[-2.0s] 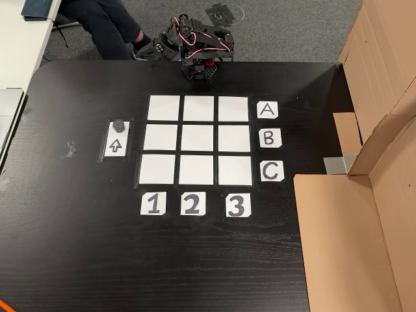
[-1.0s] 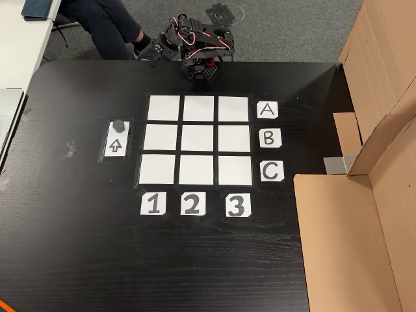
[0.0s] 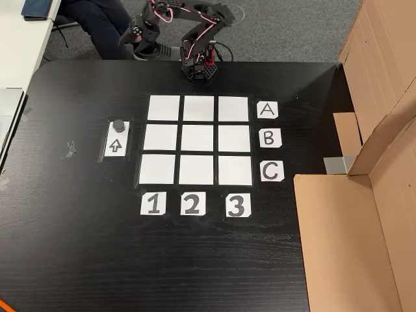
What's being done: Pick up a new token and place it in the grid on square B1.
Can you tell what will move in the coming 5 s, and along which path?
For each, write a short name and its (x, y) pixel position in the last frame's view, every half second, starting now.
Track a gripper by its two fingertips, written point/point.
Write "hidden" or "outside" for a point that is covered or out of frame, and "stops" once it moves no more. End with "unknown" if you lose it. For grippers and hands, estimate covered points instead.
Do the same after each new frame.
black robot gripper: (118, 46)/(134, 53) (109, 57)/(127, 62) (107, 84)/(125, 83) (108, 105)/(126, 100) (108, 113)/(126, 108) (109, 121)/(126, 115) (109, 125)/(126, 120) (109, 130)/(126, 123) (109, 132)/(126, 125) stops

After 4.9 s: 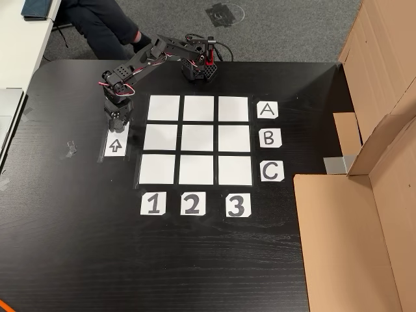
dark grey round token: (119, 126) (119, 125) (119, 122) (118, 109) (131, 108) (146, 114) (156, 120) (158, 126) (160, 130) (159, 133) (159, 134)
black robot gripper: (111, 132)/(125, 125) (113, 130)/(125, 125) (113, 127)/(124, 122) (112, 114)/(124, 109) (125, 113)/(135, 107) (141, 120)/(150, 113) (153, 127)/(160, 119) (155, 132)/(162, 124) (156, 137)/(163, 128) (156, 139)/(162, 131) (156, 141)/(162, 132)

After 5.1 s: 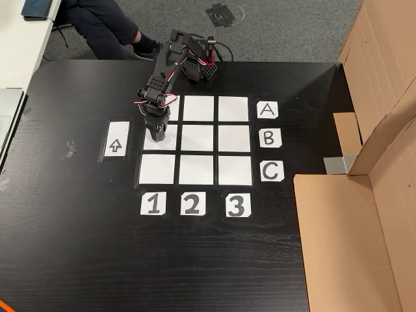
black robot gripper: (156, 142)/(162, 133) (156, 142)/(162, 133) (151, 148)/(163, 133) (155, 139)/(166, 126) (156, 120)/(170, 108) (145, 82)/(161, 81) (137, 50)/(153, 57) (137, 31)/(152, 40) (142, 16)/(153, 27) (146, 15)/(153, 23) (136, 35)/(148, 40)

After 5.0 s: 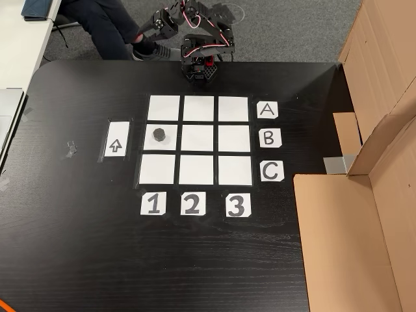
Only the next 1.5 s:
black robot gripper: (136, 35)/(148, 40) (141, 52)/(150, 57) (142, 60)/(150, 64) (142, 60)/(150, 65)

